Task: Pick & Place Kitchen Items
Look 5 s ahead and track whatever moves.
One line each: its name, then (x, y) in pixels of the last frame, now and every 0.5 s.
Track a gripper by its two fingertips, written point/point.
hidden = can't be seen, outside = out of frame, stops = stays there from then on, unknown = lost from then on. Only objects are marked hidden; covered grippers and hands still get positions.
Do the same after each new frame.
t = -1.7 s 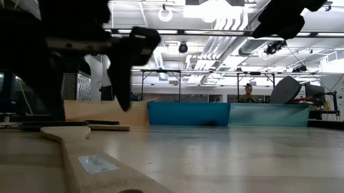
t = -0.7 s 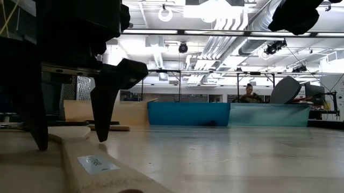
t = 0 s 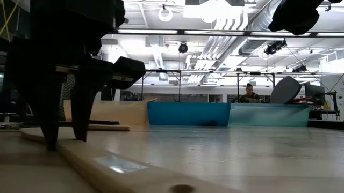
wooden spatula: (117, 164) (140, 163) (164, 162) (173, 162) stops
robot's left gripper: (76, 151)/(60, 153) (84, 147)/(69, 149) (91, 129)/(90, 129) (80, 126)/(79, 126) (116, 114)/(72, 115) (111, 111)/(74, 113) (92, 119)/(54, 122) (85, 121)/(22, 125) (87, 121)/(33, 124) (77, 122)/(16, 122) (75, 121)/(11, 121)
robot's right gripper: (285, 12)/(272, 29) (285, 12)/(273, 29) (285, 12)/(273, 29) (286, 12)/(273, 30) (286, 12)/(274, 30) (289, 11)/(276, 29) (289, 11)/(276, 29) (291, 11)/(277, 29) (296, 10)/(281, 29) stops

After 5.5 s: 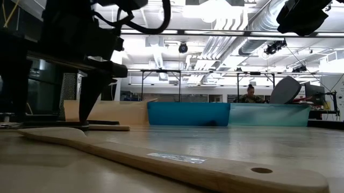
wooden spatula: (173, 162) (173, 162) (173, 162) (174, 162) (175, 162) (178, 157) (199, 108) (207, 73) (218, 35) (187, 26) (175, 45)
robot's left gripper: (83, 120)/(25, 122) (84, 123)/(25, 123) (74, 131)/(10, 131) (78, 138)/(18, 144) (77, 139)/(31, 144) (76, 136)/(32, 141) (93, 113)/(54, 115) (107, 86)/(75, 87) (132, 58)/(110, 62) (148, 42)/(132, 48) (160, 45)/(151, 50)
robot's right gripper: (298, 13)/(282, 31) (300, 18)/(284, 35) (307, 14)/(290, 32) (307, 14)/(290, 32) (307, 14)/(290, 32) (307, 14)/(290, 32) (307, 14)/(290, 32) (297, 5)/(282, 22) outside outside/(334, 23) outside/(339, 47)

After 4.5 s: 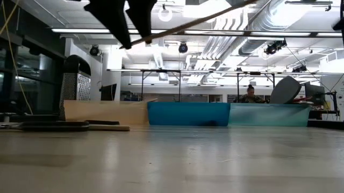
wooden spatula: (187, 26) (175, 45) (164, 65) (154, 74) (141, 61) (132, 68) (121, 83) (117, 92) (117, 100) stops
robot's left gripper: (148, 42)/(132, 48) (160, 45)/(151, 50) (142, 60)/(139, 65) (118, 77)/(117, 85) (109, 69)/(113, 75) (100, 78)/(105, 85) (91, 92)/(98, 97) (88, 96)/(94, 101) (86, 104)/(91, 111) (85, 105)/(89, 112) (83, 106)/(87, 113)
robot's right gripper: outside/(334, 23) outside/(339, 47) outside/(336, 47) outside/(338, 45) outside/(335, 45) (336, 36)/(325, 46) (336, 35)/(325, 45) stops

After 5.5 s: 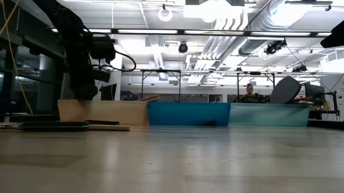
robot's left gripper: (85, 108)/(88, 115) (89, 104)/(93, 111) (89, 103)/(94, 110) (93, 94)/(99, 95) (103, 88)/(100, 86) (108, 82)/(98, 81) (111, 103)/(97, 106) (110, 118)/(93, 124) (109, 120)/(96, 124) (104, 128)/(91, 132) (98, 130)/(93, 132)

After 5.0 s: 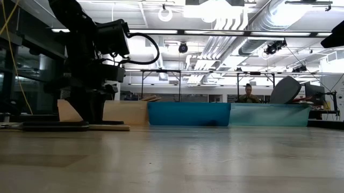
black-handled knife: (76, 123) (76, 123) (80, 117) (85, 111) (99, 98) (118, 83) (130, 80) (143, 74) (159, 70) (178, 75) (189, 81)
robot's left gripper: (98, 130)/(93, 132) (97, 130)/(93, 131) (97, 123)/(93, 124) (110, 111)/(107, 112) (124, 98)/(121, 98) (141, 80)/(139, 79) (154, 78)/(153, 77) (162, 68)/(162, 68) (182, 64)/(183, 64) (194, 64)/(196, 64) (205, 66)/(207, 67)
robot's right gripper: (335, 33)/(324, 44) (338, 36)/(326, 46) (311, 27)/(305, 37) (298, 41)/(295, 49) (298, 57)/(291, 65) (266, 62)/(260, 70) (257, 74)/(253, 80) (257, 69)/(253, 76) (259, 59)/(253, 66) (258, 60)/(253, 68) (258, 61)/(253, 69)

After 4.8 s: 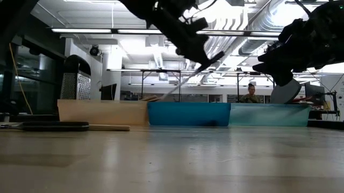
black-handled knife: (191, 76) (187, 87) (182, 96) (180, 99) (180, 103) (183, 112) (186, 122) stops
robot's left gripper: (205, 64)/(208, 64) (198, 80)/(200, 81) (194, 89)/(196, 90) (193, 91)/(195, 91) (191, 93)/(194, 94) (190, 94)/(193, 95) (167, 80)/(169, 80) (135, 66)/(135, 65) (101, 88)/(99, 90) (70, 105)/(67, 108) (62, 109)/(55, 111)

